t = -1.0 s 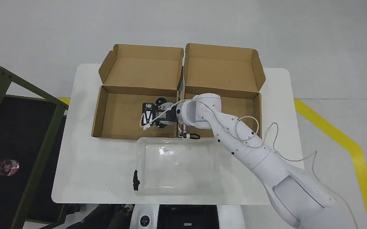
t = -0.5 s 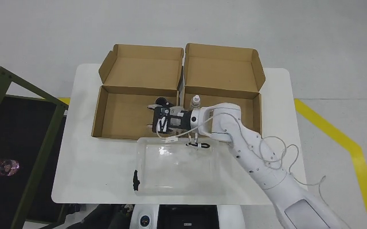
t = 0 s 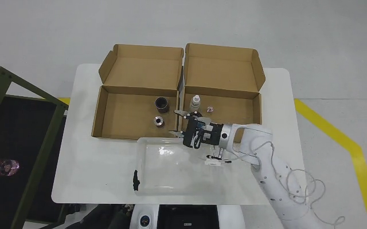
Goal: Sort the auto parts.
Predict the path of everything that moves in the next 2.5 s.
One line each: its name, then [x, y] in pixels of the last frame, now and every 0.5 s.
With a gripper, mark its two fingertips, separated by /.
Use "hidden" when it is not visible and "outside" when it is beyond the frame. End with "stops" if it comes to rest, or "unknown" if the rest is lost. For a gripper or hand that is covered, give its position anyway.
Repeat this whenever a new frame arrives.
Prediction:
robot's right gripper: [169, 133]/[175, 111] [201, 131]/[216, 107] [234, 127]/[258, 107] [252, 131]/[288, 111] [257, 130]/[295, 112] [257, 130]/[295, 112]

